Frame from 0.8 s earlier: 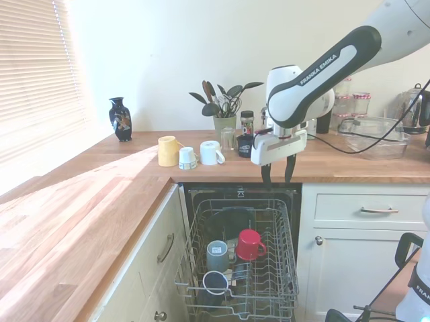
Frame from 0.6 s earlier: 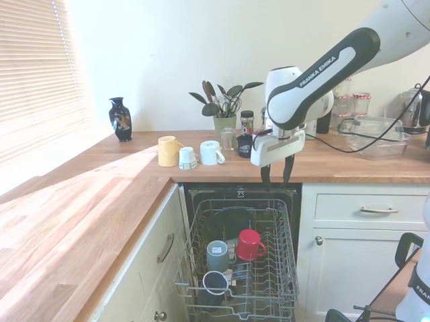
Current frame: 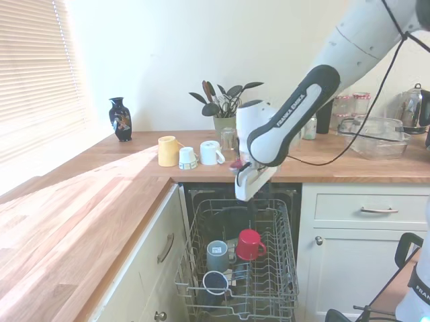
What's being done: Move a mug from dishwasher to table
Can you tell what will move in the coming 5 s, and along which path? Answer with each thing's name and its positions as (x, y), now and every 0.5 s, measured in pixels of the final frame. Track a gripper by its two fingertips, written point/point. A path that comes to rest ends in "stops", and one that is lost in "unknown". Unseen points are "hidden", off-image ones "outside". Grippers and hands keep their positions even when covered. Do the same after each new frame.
dark blue mug: (214, 290) (214, 290) (214, 290) (214, 290) (214, 290) (212, 290) (207, 292) stops
robot gripper: (253, 220)/(260, 206) (242, 247)/(248, 229) (240, 272)/(245, 250) (234, 289)/(238, 267) (232, 295)/(235, 275) (224, 299)/(229, 278) (219, 299)/(224, 280) (218, 301)/(223, 282) (217, 303)/(222, 284) (217, 300)/(221, 289) (218, 296)/(220, 291)

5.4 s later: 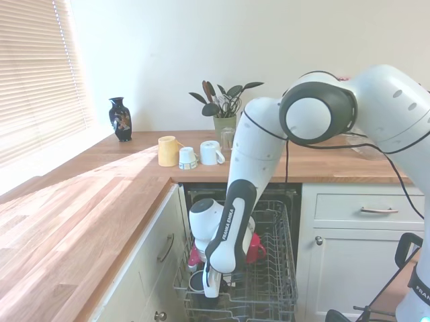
dark blue mug: (205, 290) (205, 281) (204, 272) (203, 254) (205, 227) (206, 200) (219, 179) (236, 165) (241, 163) stops
wire dishwasher rack: (237, 266) (237, 260) (237, 257) stops
robot gripper: (218, 293)/(220, 288) (218, 285)/(220, 281) (217, 277)/(219, 272) (217, 258)/(219, 254) (218, 232)/(220, 227) (218, 205)/(220, 201) (230, 185)/(232, 181) (247, 171)/(249, 169) (251, 169)/(253, 166) (251, 167)/(253, 164) (248, 166)/(250, 164)

